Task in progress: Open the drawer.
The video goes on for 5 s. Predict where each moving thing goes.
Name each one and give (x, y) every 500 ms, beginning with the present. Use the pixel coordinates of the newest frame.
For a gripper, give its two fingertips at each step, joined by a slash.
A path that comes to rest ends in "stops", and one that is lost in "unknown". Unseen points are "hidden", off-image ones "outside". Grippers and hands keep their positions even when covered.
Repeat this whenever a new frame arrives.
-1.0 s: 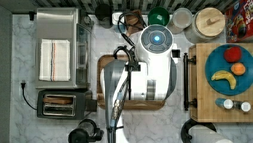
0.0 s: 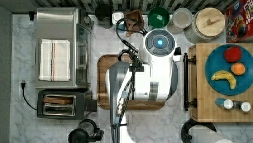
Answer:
gripper: (155, 70)/(138, 59) (166, 74)/(147, 67) (182, 77)/(163, 73) (202, 78)/(182, 74) (210, 78)/(191, 74) (201, 71)/(183, 68) (195, 74)/(177, 72) (194, 77)/(177, 74) (190, 83)/(174, 80) (189, 83)/(173, 79) (189, 82)/(173, 77)

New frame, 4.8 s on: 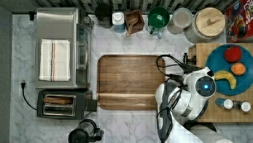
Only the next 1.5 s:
wooden drawer with black handle: (212, 82) (208, 82) (193, 82) (180, 82)
gripper: (189, 82)/(174, 77) (186, 82)/(171, 76) (170, 81)/(155, 75) (148, 80)/(133, 76)

